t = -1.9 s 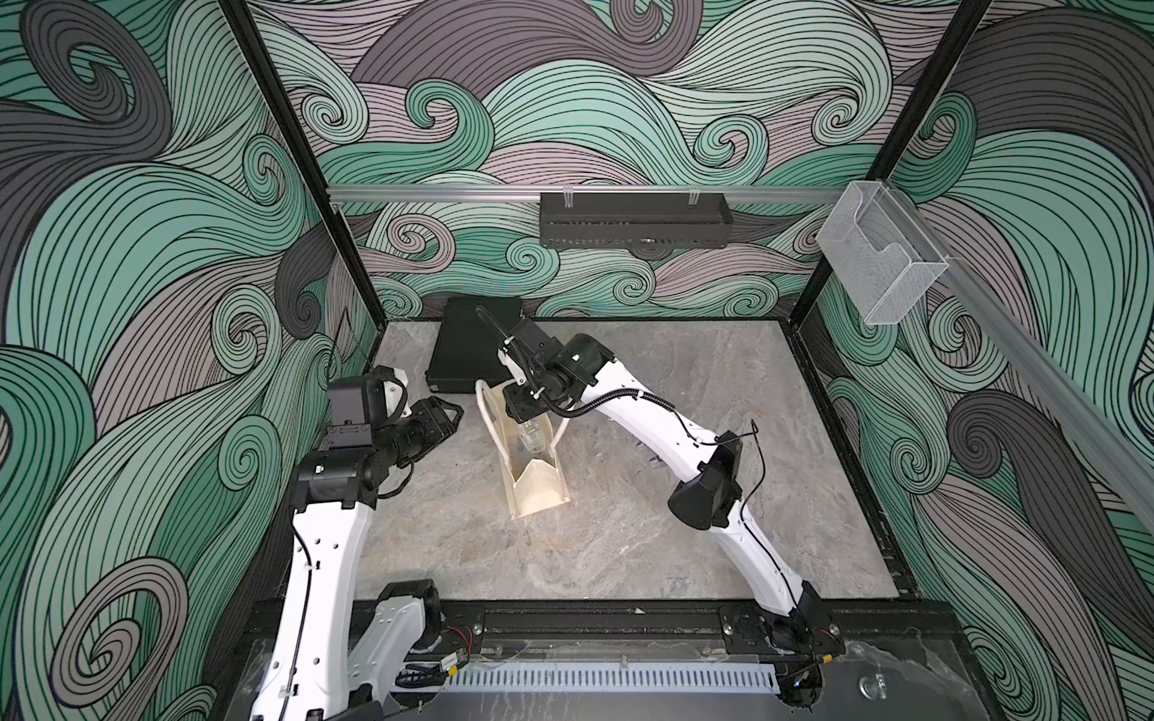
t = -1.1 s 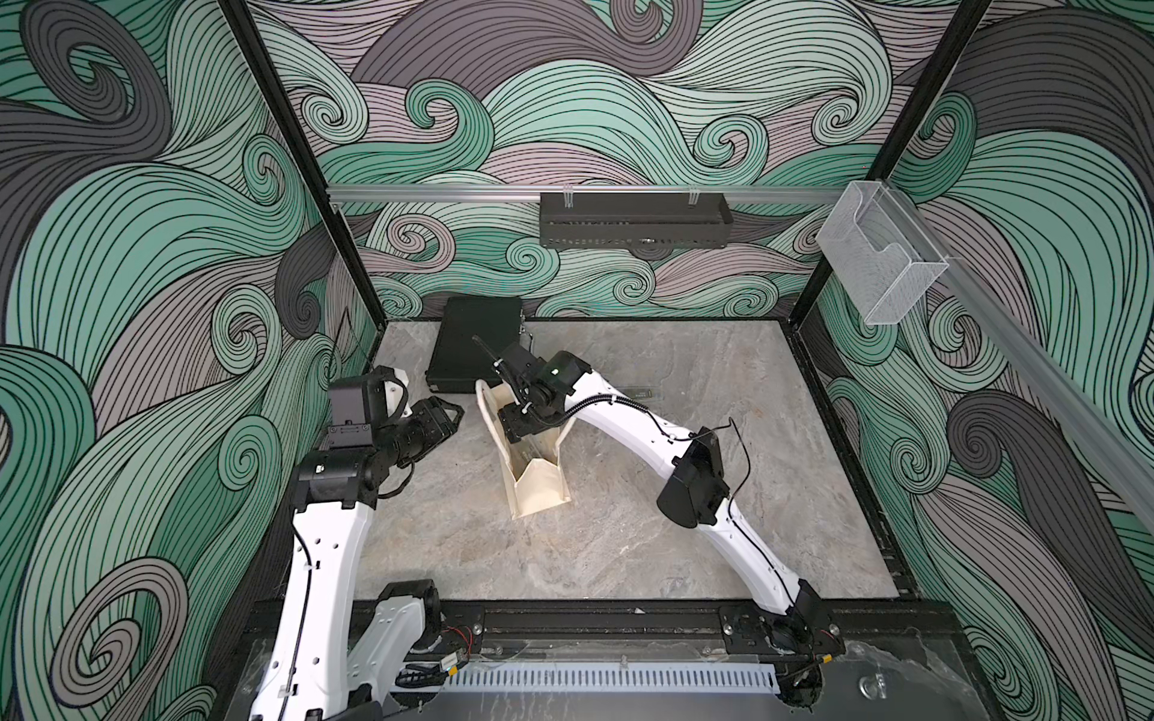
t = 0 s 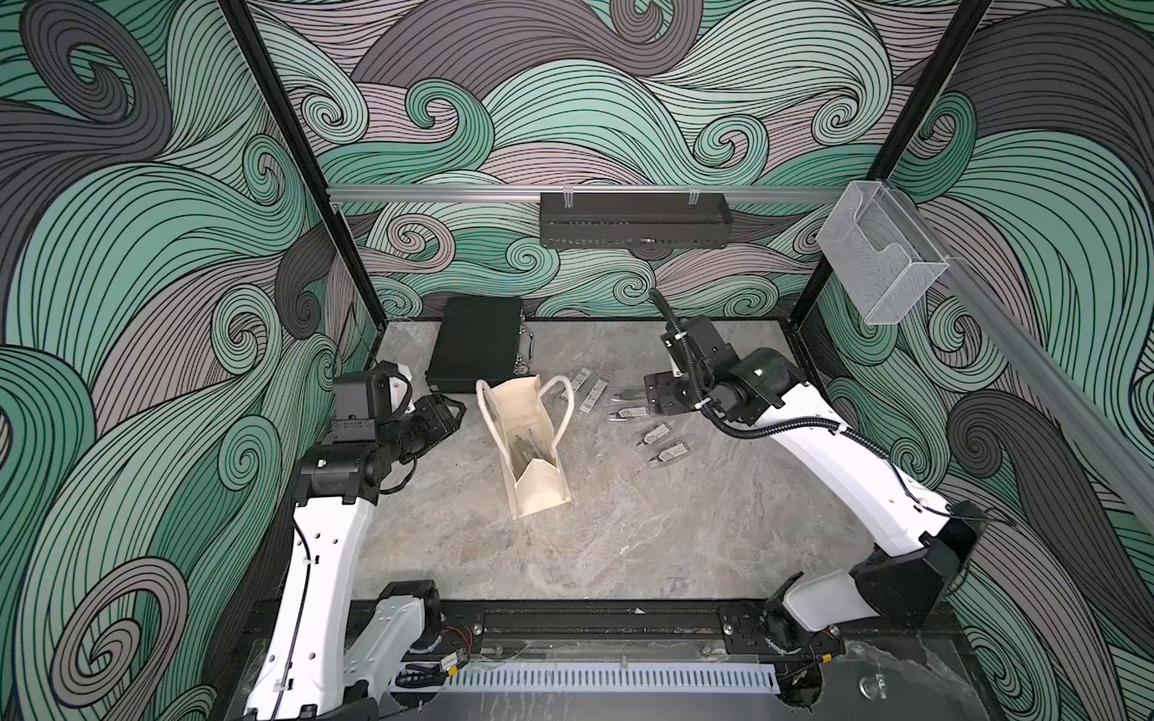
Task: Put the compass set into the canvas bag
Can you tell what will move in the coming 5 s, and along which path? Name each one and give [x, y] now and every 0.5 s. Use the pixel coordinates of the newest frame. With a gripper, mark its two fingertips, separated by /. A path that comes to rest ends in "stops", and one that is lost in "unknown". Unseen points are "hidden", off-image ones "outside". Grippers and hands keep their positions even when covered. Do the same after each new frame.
robot's right gripper: [647, 394]/[690, 387] [664, 445]/[703, 444] [647, 448]/[684, 444] [659, 439]/[698, 455] [663, 442]/[698, 463] [669, 451]/[704, 470] [663, 445]/[696, 468] [661, 449]/[693, 469] [662, 460]/[697, 472] stops

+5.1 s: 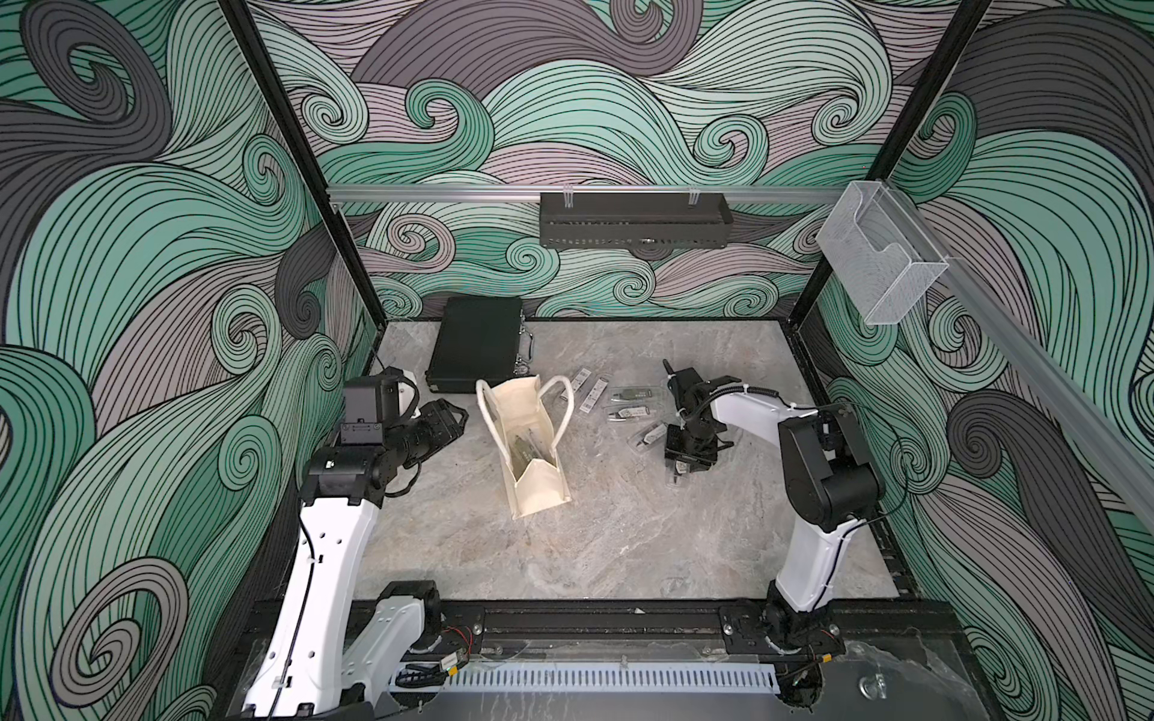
clear compass set case: [682, 465] [682, 440] [593, 360] [508, 373] [539, 443] hidden [541, 440] stops
robot's right gripper: [668, 465]/[687, 470] [669, 436]/[689, 441] [589, 382]/[610, 379] [514, 402]/[533, 392] [525, 435]/[544, 425] [526, 442]/[551, 430] [511, 408]/[547, 391] [598, 365]/[641, 354] [660, 415]/[701, 421] [642, 422]/[678, 428] [641, 430]/[678, 435]

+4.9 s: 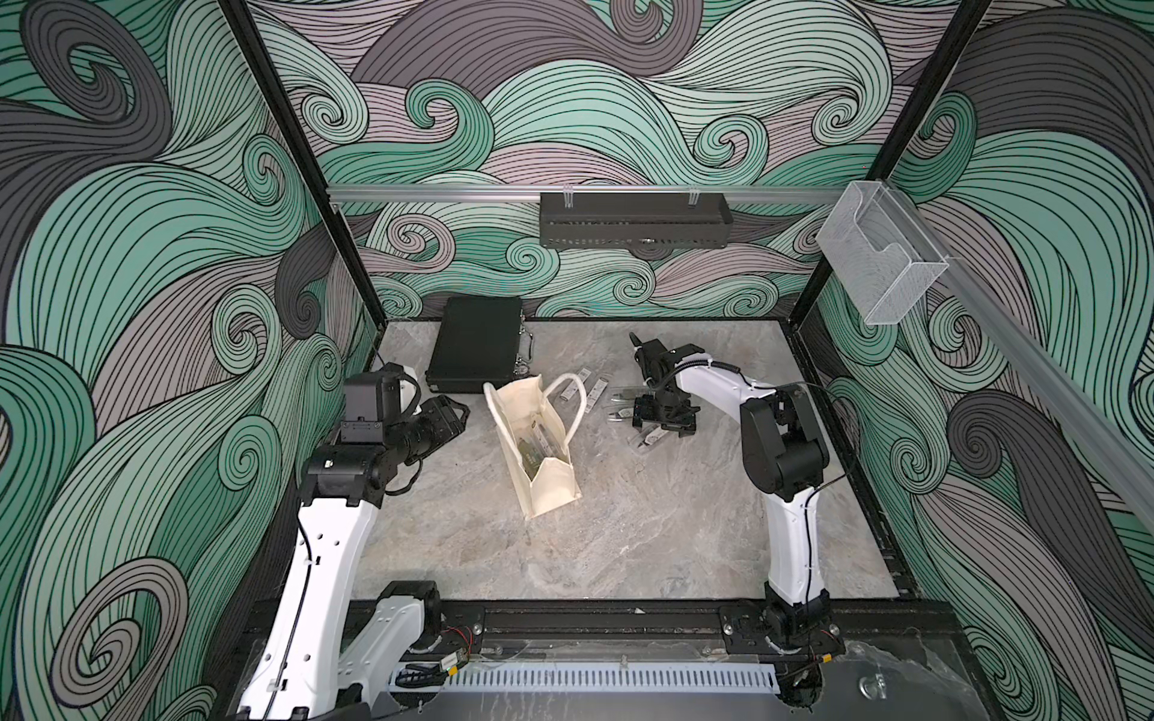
clear compass set case: [655, 434] [662, 439] [668, 442] [666, 441] [629, 395] [550, 415] [541, 436] [540, 446] stops
robot's right gripper: [642, 430]/[678, 435] [647, 435]/[681, 439] [653, 434]/[677, 439] [661, 431]/[680, 435] [635, 368]/[655, 372] [524, 389]/[543, 384] [524, 423]/[544, 417] [525, 441]/[549, 434] [523, 402]/[557, 392] [623, 359]/[666, 359] [643, 390]/[680, 400]

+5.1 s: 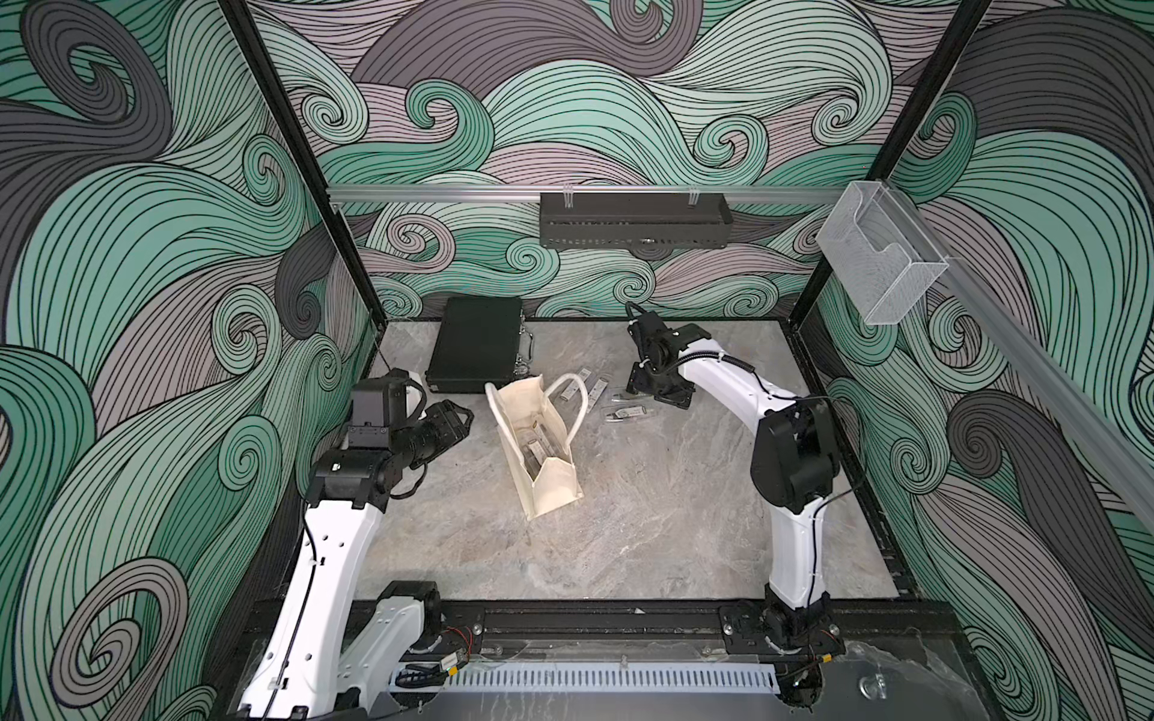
robot's right gripper: [639, 391]/[675, 402] [624, 396]/[658, 406] [616, 405]/[649, 414] [622, 418]/[655, 427] [603, 393]/[636, 404] [606, 400]/[639, 409] [610, 403]/[643, 412] [614, 415]/[648, 422] [619, 420]/[649, 426] [622, 421]/[645, 428] [630, 432]/[650, 437]

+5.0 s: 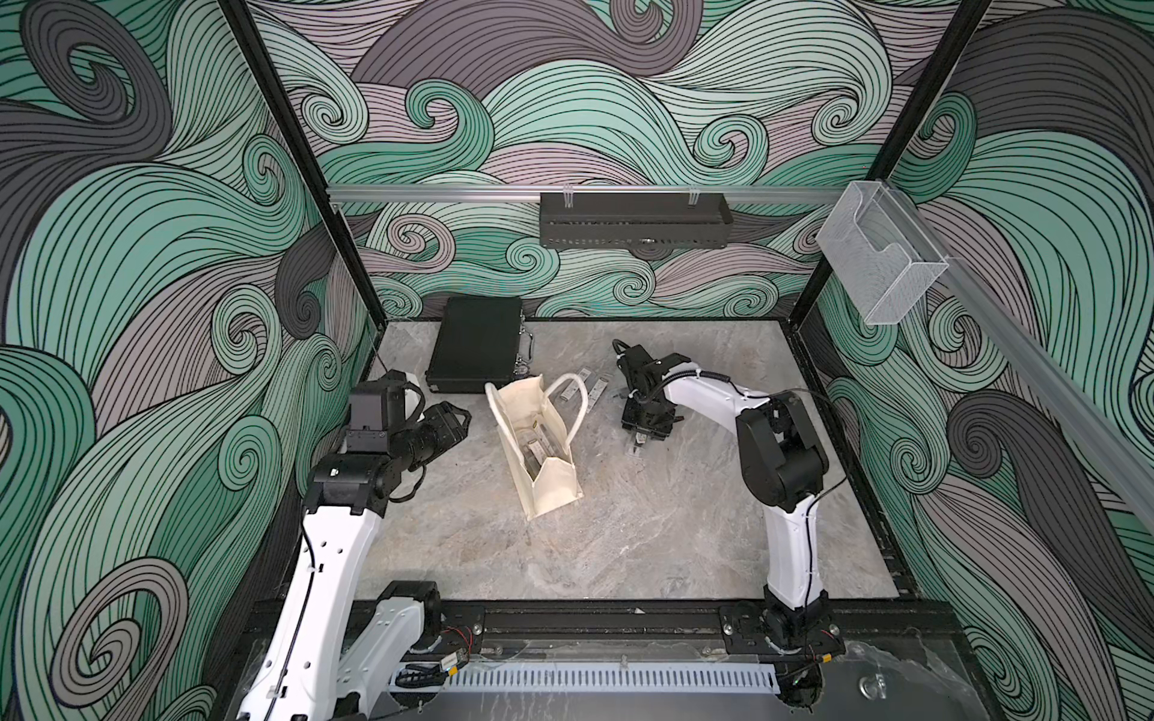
clear compass set case: [640, 433] [635, 391] [572, 333] [546, 418] [546, 443] stops
robot's right gripper: [631, 431]/[650, 437] [638, 383]/[658, 387] [564, 340]/[587, 334] [527, 416]/[547, 406] [532, 437]/[552, 427] [531, 442]/[560, 430] [562, 375]/[601, 365] [652, 390]/[689, 401] [626, 373]/[661, 391] [627, 381]/[660, 396] [634, 390]/[658, 400]

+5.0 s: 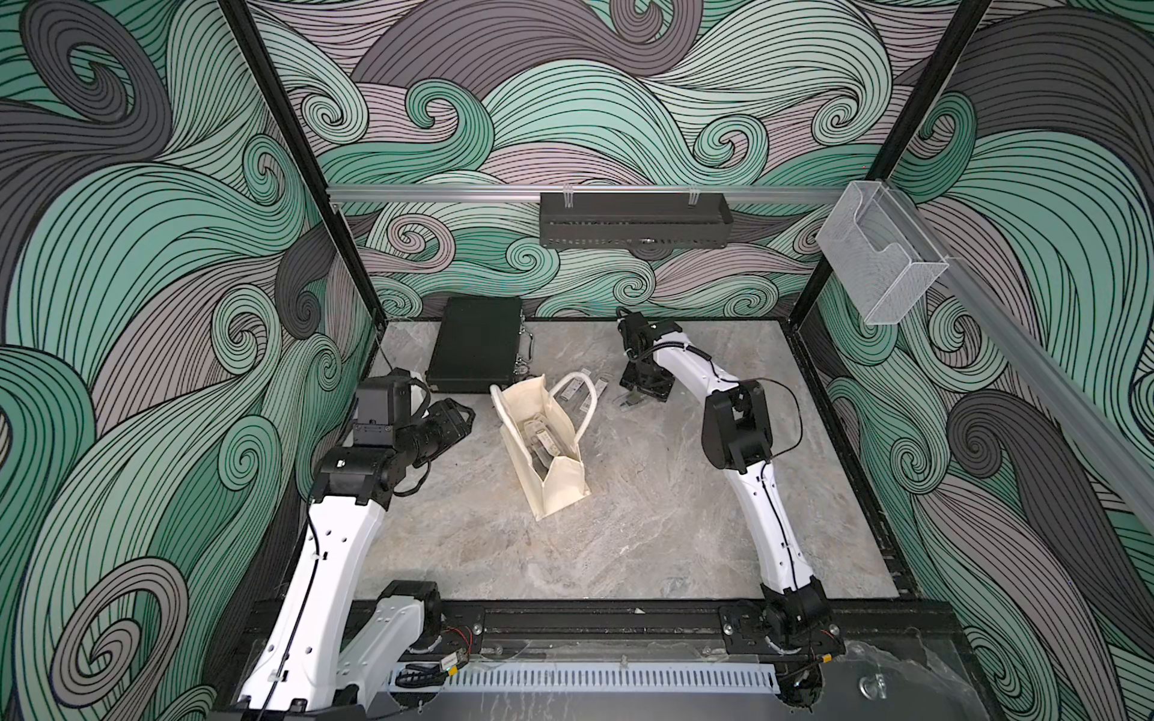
greenish compass set case: [637, 395] [646, 406] [649, 407] [649, 379] [572, 398] [554, 434] stops
robot's left gripper: [453, 428]/[474, 413] [453, 429]/[473, 414] [452, 429]/[472, 414] [455, 428]/[476, 413] [466, 424]/[485, 410] [465, 423]/[484, 409] [467, 424]/[487, 410] [479, 419]/[501, 407] [489, 412]/[510, 400] stops
robot's right gripper: [633, 390]/[659, 399] [638, 401]/[659, 409] [640, 401]/[657, 406] [649, 356]/[668, 361] [548, 377]/[569, 372] [537, 423]/[556, 415] [536, 435]/[560, 426] [541, 379]/[578, 368] [612, 349]/[650, 350] [595, 379]/[627, 381] [588, 383]/[615, 387]

